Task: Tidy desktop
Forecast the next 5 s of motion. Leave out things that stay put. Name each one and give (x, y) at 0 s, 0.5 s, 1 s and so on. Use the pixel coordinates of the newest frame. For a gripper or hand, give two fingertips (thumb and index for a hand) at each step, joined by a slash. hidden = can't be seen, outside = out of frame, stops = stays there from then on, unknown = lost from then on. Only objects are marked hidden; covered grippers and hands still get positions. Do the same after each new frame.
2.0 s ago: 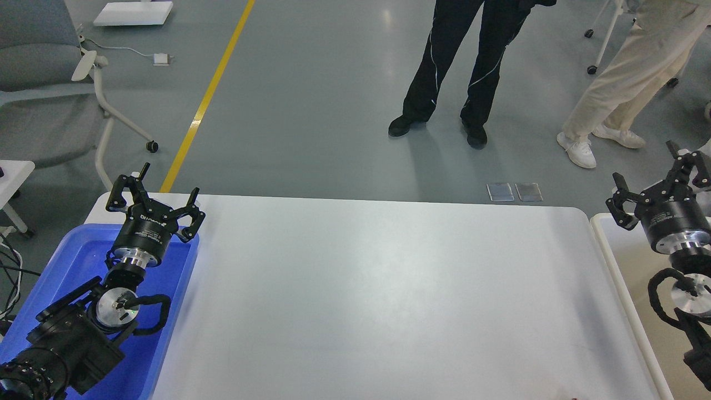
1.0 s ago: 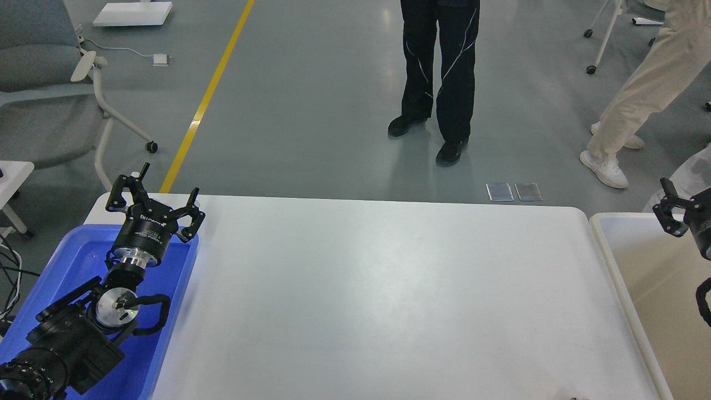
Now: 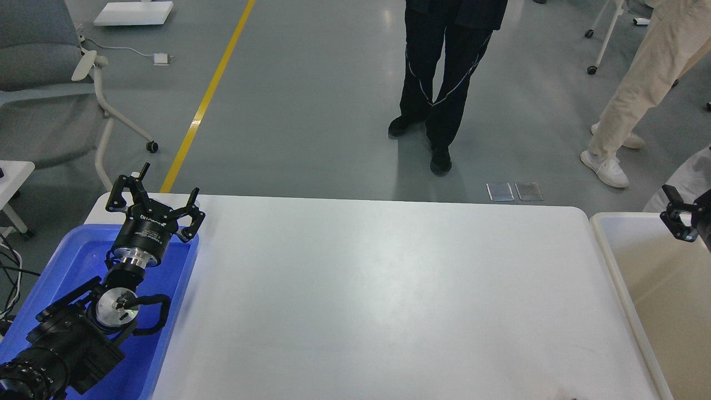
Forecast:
human hand: outside outside outside outside outside (705, 101)/(693, 93) outside outside outside outside (664, 121)/(651, 121)
robot's right gripper: outside/(681, 181) (675, 126)/(659, 168) (611, 209)/(646, 225) (594, 308)/(628, 288) (585, 379)/(611, 349) outside/(589, 383) outside/(582, 389) outside/(587, 396) outside outside (566, 353)/(566, 353)

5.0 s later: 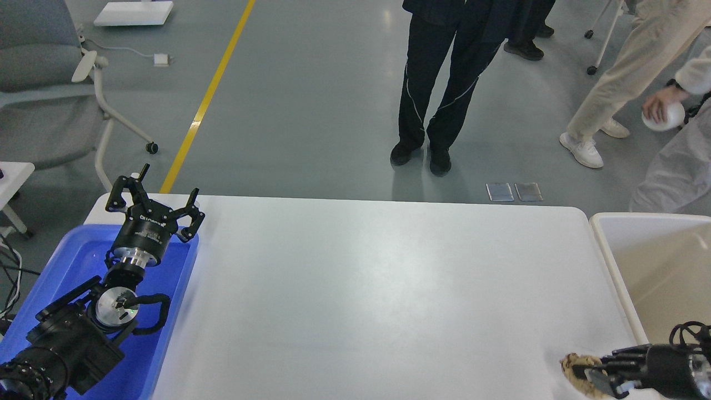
crumpled brown paper ball: (584, 376) (576, 269) (614, 159) hidden hidden hidden (704, 269) (694, 280) hidden hidden hidden
human hand: (664, 121)/(651, 121) outside outside outside outside outside outside (709, 109)/(700, 103) outside outside outside
robot's right gripper: (566, 353)/(566, 353) (559, 254)/(559, 254) (601, 133)/(601, 133) outside outside outside outside outside outside outside outside

